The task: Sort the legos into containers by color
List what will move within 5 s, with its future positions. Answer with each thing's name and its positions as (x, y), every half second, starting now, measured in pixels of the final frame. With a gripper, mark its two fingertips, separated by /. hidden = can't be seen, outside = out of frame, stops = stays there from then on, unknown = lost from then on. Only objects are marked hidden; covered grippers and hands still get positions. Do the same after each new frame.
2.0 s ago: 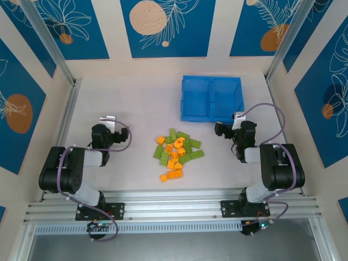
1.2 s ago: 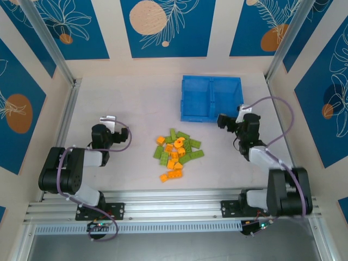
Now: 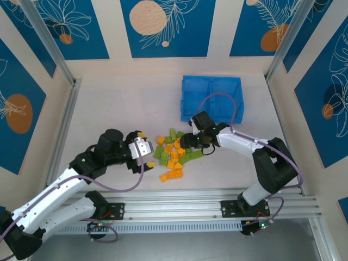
green studded rectangular lego: (187, 146) (186, 146) hidden hidden hidden hidden (225, 110) stops
robot's left gripper: (146, 139)/(153, 161) (146, 139)/(153, 161) (144, 140)/(151, 162) (141, 138)/(149, 160) (140, 137)/(149, 159) (138, 125)/(155, 139) (170, 145)/(187, 145) (174, 151)/(186, 150) (176, 152)/(182, 151) (186, 109)/(192, 109) (195, 98)/(200, 99)
robot's right gripper: (183, 144)/(194, 143) (183, 142)/(189, 142) (194, 124)/(200, 123) (228, 93)/(233, 94) (222, 101)/(230, 102) (214, 99)/(223, 101) (218, 131)/(234, 140) (217, 131)/(234, 139) (209, 131)/(224, 136) (212, 128)/(228, 133) (213, 129)/(229, 135)

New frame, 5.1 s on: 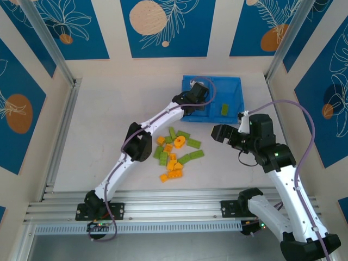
green flat rectangular lego: (194, 144) (194, 144) (194, 144) (194, 144) (194, 144) (194, 145) (195, 143) (204, 129) (212, 115) (217, 106) (217, 106)
robot's left gripper: (194, 100)/(201, 101) (192, 93)/(201, 95) (161, 110)/(171, 115) (147, 146)/(154, 168) (148, 147)/(153, 169) (148, 147)/(153, 169) (147, 147)/(152, 170) (144, 143)/(151, 166) (141, 142)/(150, 164) (141, 134)/(155, 153) (167, 124)/(183, 130)
robot's right gripper: (213, 131)/(228, 136) (213, 132)/(228, 137) (197, 137)/(213, 140) (189, 142)/(204, 138) (189, 143)/(198, 141) (188, 148)/(199, 145) (193, 144)/(198, 143) (220, 103)/(226, 104) (221, 99)/(227, 101) (222, 94)/(229, 98) (207, 125)/(221, 128)

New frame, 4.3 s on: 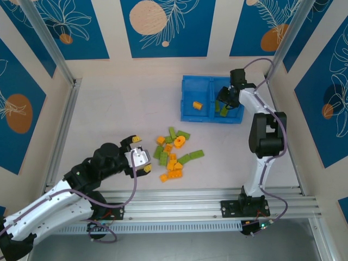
orange ring-shaped lego: (179, 142) (179, 142) (179, 142) (180, 144) (180, 145) (180, 147) hidden hidden hidden (190, 111) hidden
robot's left gripper: (141, 140)/(150, 162) (155, 120)/(172, 130) (172, 134)/(186, 138) (175, 138)/(185, 140) (176, 142)/(185, 145) (176, 144)/(186, 149) (178, 144)/(185, 147) (195, 93)/(203, 96) (193, 90)/(201, 94) (189, 80)/(200, 85) (155, 121)/(165, 134)
robot's right gripper: (221, 98)/(228, 101) (210, 107)/(220, 110) (212, 133)/(229, 137) (211, 131)/(228, 136) (212, 131)/(228, 136) (210, 132)/(226, 137) (208, 134)/(224, 138) (209, 132)/(224, 137) (209, 132)/(224, 137) (207, 132)/(222, 137) (180, 137)/(193, 137)

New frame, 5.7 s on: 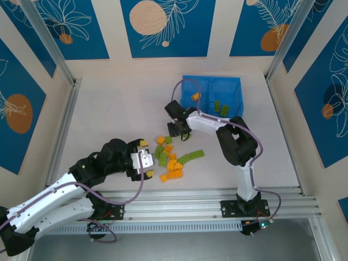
green narrow rectangular lego: (175, 128) (179, 121) (185, 109) hidden hidden (221, 99) stops
robot's left gripper: (147, 146)/(152, 169) (146, 146)/(151, 169) (142, 141)/(150, 163) (141, 140)/(150, 163) (143, 141)/(152, 162) (145, 132)/(162, 139) (152, 137)/(164, 142) (157, 141)/(164, 144) (178, 113)/(184, 117) (200, 97)/(206, 100) (197, 103)/(205, 108)
robot's right gripper: (173, 132)/(179, 131) (174, 131)/(178, 130) (210, 101)/(214, 101) (222, 102)/(227, 104) (221, 98)/(227, 100) (203, 126)/(213, 130) (203, 130)/(215, 136) (199, 137)/(210, 141) (206, 129)/(218, 133) (215, 128)/(227, 134) (216, 131)/(228, 137)

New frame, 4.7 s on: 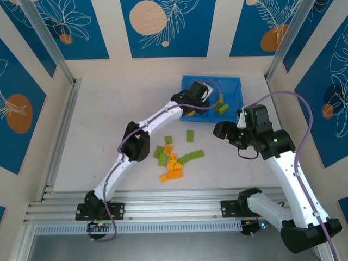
green flat rectangular lego: (190, 136) (190, 136) (190, 136) (190, 136) (189, 136) hidden hidden hidden (229, 97) stops
robot's left gripper: (200, 102)/(205, 105) (197, 103)/(205, 108) (178, 92)/(187, 105) (166, 140)/(167, 165) (166, 141)/(168, 165) (167, 135)/(171, 159) (167, 131)/(174, 154) (160, 131)/(173, 148) (152, 136)/(170, 141) (161, 142)/(173, 145) (165, 147)/(172, 151)
robot's right gripper: (216, 131)/(228, 137) (216, 131)/(228, 137) (201, 132)/(213, 136) (186, 136)/(200, 139) (186, 136)/(192, 136) (197, 121)/(203, 122) (227, 99)/(232, 101) (225, 88)/(233, 90) (219, 88)/(229, 92) (212, 118)/(223, 124) (211, 121)/(222, 127)

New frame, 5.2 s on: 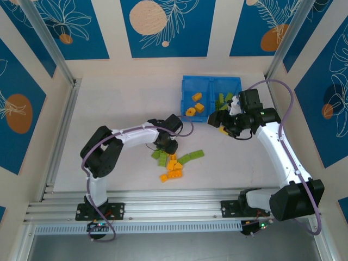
robot's left gripper: (167, 148)/(172, 151) (180, 122)/(186, 124) (197, 91)/(202, 93) (193, 92)/(202, 95) (180, 72)/(190, 77) (149, 118)/(158, 130) (139, 136)/(149, 157) (141, 137)/(151, 158) (146, 132)/(157, 153) (146, 126)/(161, 143) (142, 130)/(159, 143)
robot's right gripper: (209, 123)/(219, 129) (209, 121)/(219, 128) (215, 122)/(225, 129) (218, 122)/(228, 130) (213, 124)/(223, 131) (175, 135)/(188, 138) (161, 138)/(174, 138) (166, 140)/(172, 140) (180, 116)/(186, 117) (222, 96)/(227, 98) (217, 87)/(224, 92)

